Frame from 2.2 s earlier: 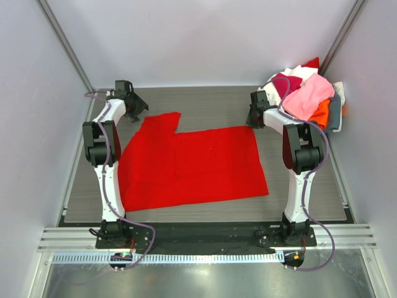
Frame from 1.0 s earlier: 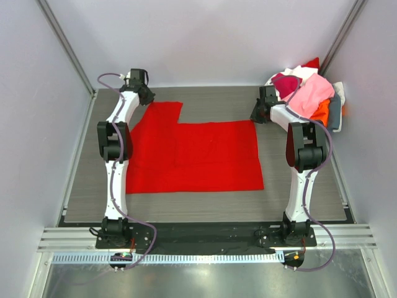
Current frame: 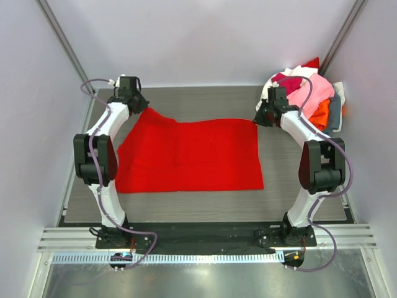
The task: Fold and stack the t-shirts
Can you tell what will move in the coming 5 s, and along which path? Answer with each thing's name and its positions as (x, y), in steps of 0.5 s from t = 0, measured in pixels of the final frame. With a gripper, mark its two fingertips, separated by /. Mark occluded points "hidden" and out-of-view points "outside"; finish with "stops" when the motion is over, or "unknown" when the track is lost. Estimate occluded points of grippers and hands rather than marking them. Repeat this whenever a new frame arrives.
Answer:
red t-shirt: (187, 155) (187, 157) (187, 161) (188, 163) (189, 167) stops
robot's left gripper: (147, 106)/(147, 106) (140, 115)/(140, 115) (132, 123)/(132, 123) (128, 128)/(128, 128) (129, 148)/(129, 148) (128, 160)/(129, 160) (122, 165)/(130, 159) (121, 153)/(130, 145) (130, 153)/(137, 146) (127, 158)/(133, 152) (125, 158)/(132, 152)
robot's right gripper: (254, 122)/(254, 122) (257, 129)/(257, 129) (260, 133)/(260, 133) (262, 136)/(262, 136) (265, 148)/(265, 148) (261, 162)/(269, 167) (249, 155)/(256, 158) (192, 154)/(198, 154) (159, 152)/(165, 152) (156, 158)/(161, 159) (155, 161)/(160, 161)

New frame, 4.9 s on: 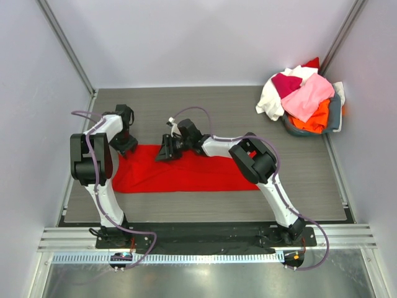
robot's left gripper: (126, 158)/(132, 152) (124, 157)/(131, 151) (124, 155)/(130, 149) (123, 155)/(130, 149) (121, 149)/(128, 143) (132, 156)/(139, 151) (132, 161)/(140, 156) (131, 161)/(139, 156) (128, 159)/(136, 155) (131, 161)/(138, 157) (146, 170)/(153, 167)
robot's right gripper: (155, 161)/(160, 162) (154, 165)/(158, 166) (160, 175)/(162, 175) (168, 181)/(171, 180) (163, 173)/(168, 171) (151, 169)/(157, 169) (159, 176)/(165, 175) (164, 178)/(171, 176) (170, 178)/(174, 177) (173, 180)/(173, 180) (174, 181)/(174, 181)

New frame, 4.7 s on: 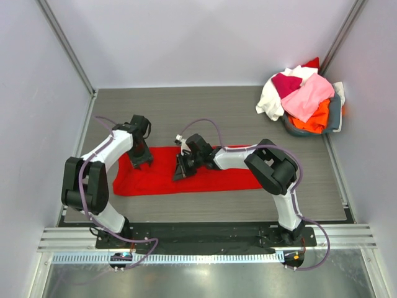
robot's left gripper: (142, 168)/(149, 165) (144, 172)/(151, 169) (143, 181)/(149, 179) (135, 181)/(135, 181) (139, 178)/(145, 176) (141, 184)/(145, 183) (137, 180)/(141, 178) (147, 187)/(149, 186) (145, 191)/(145, 191) (133, 182)/(134, 181) (133, 174)/(133, 174)
robot's right gripper: (174, 181)/(174, 181) (174, 181)/(174, 181) (174, 181)/(174, 181) (175, 182)/(175, 182) (176, 182)/(176, 182) (176, 182)/(176, 182) (173, 182)/(178, 180) (169, 183)/(170, 183) (176, 187)/(176, 187) (176, 182)/(180, 183) (199, 167)/(201, 167)

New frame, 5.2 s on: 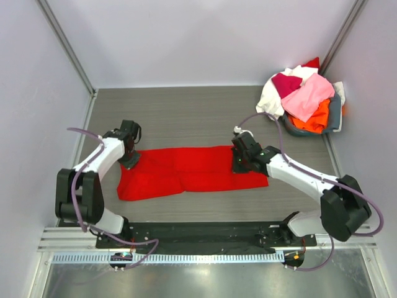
red t-shirt: (190, 171) (190, 171) (189, 165) (187, 168) (196, 163) (196, 163) (196, 163) (196, 163) (199, 160) (201, 156) (201, 156)
robot's left gripper: (132, 167)/(132, 167) (133, 163)/(133, 163) (141, 143)/(141, 143) (180, 113)/(180, 113) (202, 106)/(202, 106) (185, 94)/(194, 85) (164, 155)/(175, 147) (156, 170)/(169, 162) (155, 186)/(167, 178) (158, 188)/(170, 180) (167, 199)/(179, 193)
robot's right gripper: (232, 170)/(232, 170) (253, 178)/(253, 178) (240, 184)/(240, 184) (188, 220)/(188, 220) (207, 164)/(214, 164) (211, 144)/(221, 146) (208, 121)/(218, 125) (208, 119)/(216, 123) (211, 115)/(212, 115) (219, 104)/(226, 109) (226, 155)/(235, 159)

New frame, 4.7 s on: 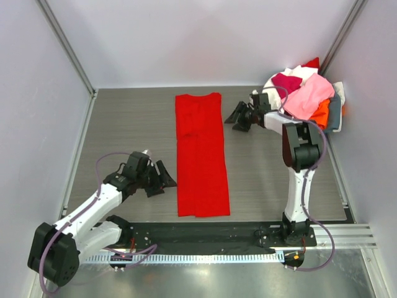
red t-shirt: (201, 156) (201, 156) (201, 156) (201, 156) (202, 157) (201, 151) (201, 139) (201, 136) (200, 133) stops
robot's left gripper: (165, 191)/(176, 184) (168, 203)/(179, 197) (176, 210)/(185, 206) (182, 209)/(182, 209) (181, 210)/(181, 210) (184, 203)/(184, 203) (177, 164)/(177, 164) (177, 144)/(177, 144) (181, 137)/(181, 137) (179, 133)/(179, 133) (172, 143)/(179, 134)
robot's right gripper: (225, 123)/(232, 128) (225, 188)/(234, 190) (226, 209)/(233, 209) (230, 212)/(230, 212) (232, 213)/(232, 213) (227, 195)/(227, 195) (231, 159)/(231, 160) (226, 141)/(226, 141) (225, 134)/(225, 134) (223, 129)/(225, 130) (223, 140)/(232, 143)

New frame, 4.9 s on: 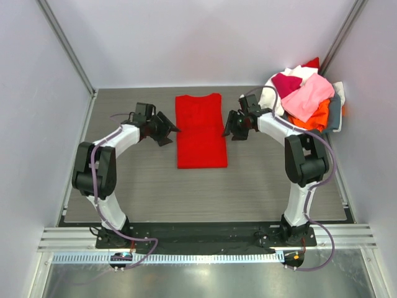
red t-shirt: (200, 132) (200, 132) (200, 132) (200, 132) (200, 134) (200, 145) (200, 146) (200, 147) stops
robot's left gripper: (173, 140)/(180, 131) (175, 168)/(181, 163) (177, 166)/(180, 164) (179, 164)/(179, 164) (176, 166)/(177, 166) (175, 183)/(175, 183) (171, 186)/(176, 183) (176, 184)/(177, 183) (177, 184)/(177, 184) (176, 185)/(176, 185) (176, 171)/(176, 171)
robot's right gripper: (222, 136)/(231, 139) (226, 161)/(232, 163) (224, 160)/(228, 162) (225, 160)/(225, 160) (226, 163)/(226, 163) (225, 181)/(228, 182) (220, 183)/(226, 185) (222, 183)/(224, 183) (224, 183)/(224, 183) (229, 184)/(229, 184) (231, 163)/(231, 163)

